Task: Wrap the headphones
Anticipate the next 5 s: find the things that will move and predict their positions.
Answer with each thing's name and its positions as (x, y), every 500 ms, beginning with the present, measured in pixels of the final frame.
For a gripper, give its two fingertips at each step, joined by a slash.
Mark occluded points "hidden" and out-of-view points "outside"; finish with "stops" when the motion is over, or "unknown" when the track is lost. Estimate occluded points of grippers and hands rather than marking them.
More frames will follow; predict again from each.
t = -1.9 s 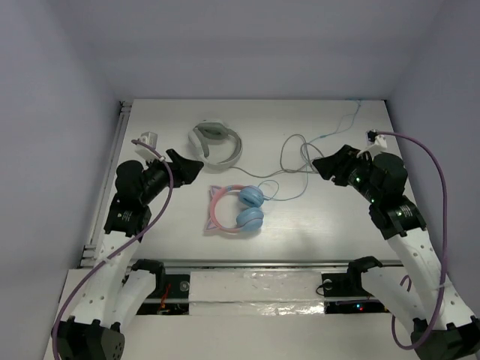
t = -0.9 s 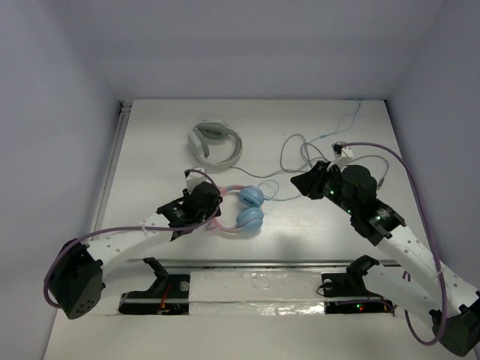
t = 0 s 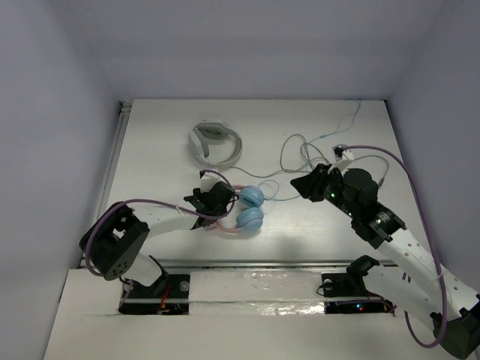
pink and blue cat-ear headphones: (239, 209) (242, 205) (241, 159) (240, 148) (238, 138) (238, 134) (240, 138) (236, 128) (236, 126) (237, 126) (251, 136)
robot's left gripper: (206, 208)/(219, 208) (214, 204)/(217, 204) (208, 156)/(212, 156) (204, 138)/(208, 138) (205, 122)/(209, 123) (206, 123)/(210, 124) (209, 126)/(213, 127) (204, 110)/(207, 111) (208, 109)/(212, 110) (209, 110)/(212, 111) (229, 135)/(232, 134)
robot's right gripper: (290, 181)/(294, 181) (290, 182)/(295, 181) (276, 172)/(290, 166) (271, 173)/(284, 157) (267, 166)/(280, 155) (277, 157)/(290, 150) (277, 153)/(293, 146) (289, 146)/(294, 144) (283, 150)/(300, 145) (282, 146)/(290, 142) (272, 153)/(272, 153)

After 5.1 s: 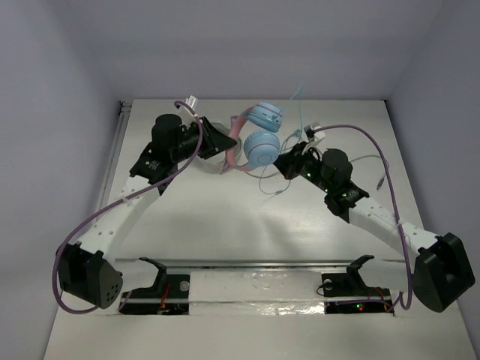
pink and blue cat-ear headphones: (255, 138) (255, 124) (253, 140) (251, 156) (251, 179) (252, 198) (253, 218) (252, 220) (250, 218) (249, 216) (252, 211)
robot's left gripper: (234, 142)/(236, 141) (244, 128)/(246, 126) (212, 125)/(215, 123) (208, 146)/(212, 145) (217, 180)/(221, 181) (219, 192)/(223, 194) (224, 200)/(228, 202) (227, 198)/(230, 201) (223, 196)/(227, 198) (221, 192)/(225, 194) (224, 192)/(227, 194)
robot's right gripper: (270, 157)/(270, 157) (255, 182)/(255, 182) (245, 201)/(245, 201) (249, 211)/(249, 211) (258, 203)/(258, 203) (270, 197)/(270, 197) (278, 187)/(278, 187) (283, 181)/(285, 180) (283, 182)/(286, 182) (284, 183)/(289, 183) (294, 180)/(302, 180)

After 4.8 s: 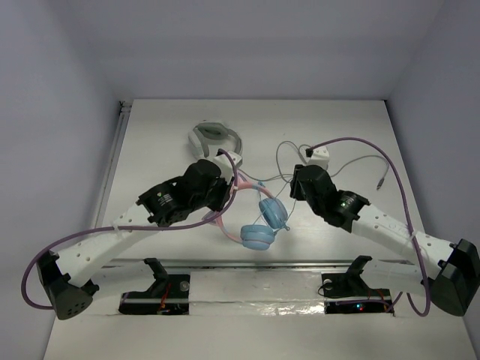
pink and blue cat-ear headphones: (252, 216) (252, 204) (253, 197) (256, 192) (258, 187) (264, 185) (266, 178) (263, 168) (262, 161) (263, 158) (257, 131)
robot's left gripper: (226, 194)/(230, 196) (222, 184)/(226, 186) (225, 176)/(229, 178) (225, 167)/(229, 170) (229, 154)/(233, 157) (241, 160)/(245, 162) (240, 153)/(244, 154) (232, 144)/(237, 146) (232, 136)/(237, 138) (234, 134)/(238, 136) (223, 116)/(227, 116)
robot's right gripper: (291, 182)/(298, 182) (298, 178)/(307, 179) (299, 168)/(307, 169) (297, 163)/(302, 164) (286, 156)/(303, 158) (284, 165)/(299, 164) (290, 169)/(290, 169) (288, 175)/(298, 172) (274, 180)/(284, 177) (269, 180)/(273, 179) (253, 201)/(253, 201)

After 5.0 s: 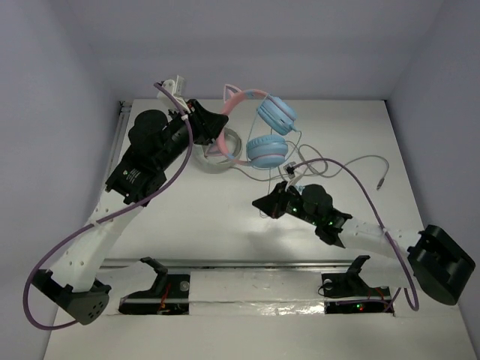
pink and blue cat-ear headphones: (257, 130) (244, 138) (232, 146) (234, 191) (242, 216) (249, 219) (251, 218) (252, 215) (251, 206) (253, 196) (254, 187)
robot's left gripper: (223, 116)/(227, 116) (204, 117)/(209, 115) (198, 146)/(202, 144) (208, 189)/(213, 188) (218, 199)/(223, 201) (218, 199)/(222, 201) (225, 200)/(229, 202) (226, 194)/(230, 197) (226, 183)/(229, 185) (225, 173)/(228, 175) (225, 161)/(229, 162)
robot's right gripper: (253, 201)/(253, 201) (247, 227)/(247, 226) (236, 240)/(236, 240) (248, 236)/(248, 236) (270, 225)/(270, 225) (284, 204)/(285, 204) (285, 186)/(289, 185) (283, 185)/(292, 182) (284, 182)/(284, 182) (284, 177)/(284, 177) (274, 186)/(277, 186)

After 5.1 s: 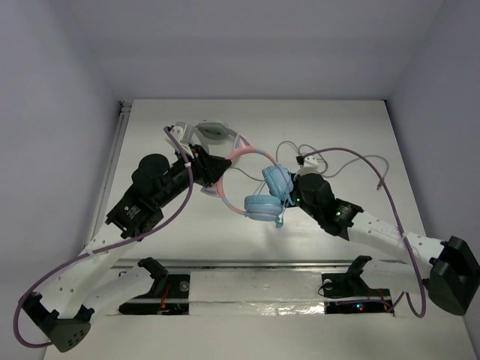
pink and blue cat-ear headphones: (254, 185) (250, 174) (246, 169) (243, 170) (250, 191) (252, 202) (248, 193) (243, 174) (240, 159) stops
robot's left gripper: (226, 159)/(230, 160) (218, 148)/(222, 149) (213, 151)/(217, 150) (211, 155)/(215, 154) (227, 169)/(230, 170) (231, 178)/(233, 179) (240, 167)/(241, 169) (223, 144)/(224, 144) (219, 134)/(221, 134) stops
robot's right gripper: (271, 189)/(277, 189) (279, 182)/(296, 182) (301, 169)/(323, 170) (311, 168)/(311, 168) (308, 138)/(308, 138) (307, 146)/(307, 146) (280, 177)/(283, 176) (278, 194)/(293, 186) (270, 195)/(285, 189) (249, 191)/(265, 186) (236, 183)/(247, 178)

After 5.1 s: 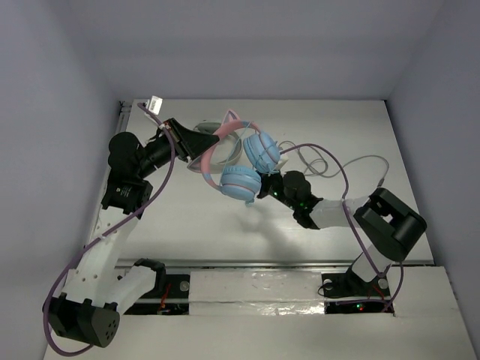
pink and blue cat-ear headphones: (239, 160) (239, 158) (231, 139) (222, 137) (234, 163) (242, 198) (251, 224) (253, 223) (255, 229) (257, 213) (256, 211)
robot's left gripper: (216, 135)/(218, 136) (215, 134)/(217, 134) (199, 121)/(202, 120) (183, 131)/(186, 129) (203, 160)/(208, 159) (214, 197)/(219, 197) (227, 205)/(232, 207) (232, 207)/(236, 209) (230, 204)/(235, 206) (232, 191)/(236, 192) (231, 196)/(235, 196)
robot's right gripper: (237, 182)/(248, 177) (243, 189)/(248, 187) (238, 202)/(238, 202) (226, 238)/(226, 238) (235, 241)/(235, 241) (259, 223)/(259, 223) (274, 199)/(274, 199) (278, 194)/(278, 194) (267, 199)/(284, 191) (294, 193)/(294, 193) (300, 195)/(300, 195)

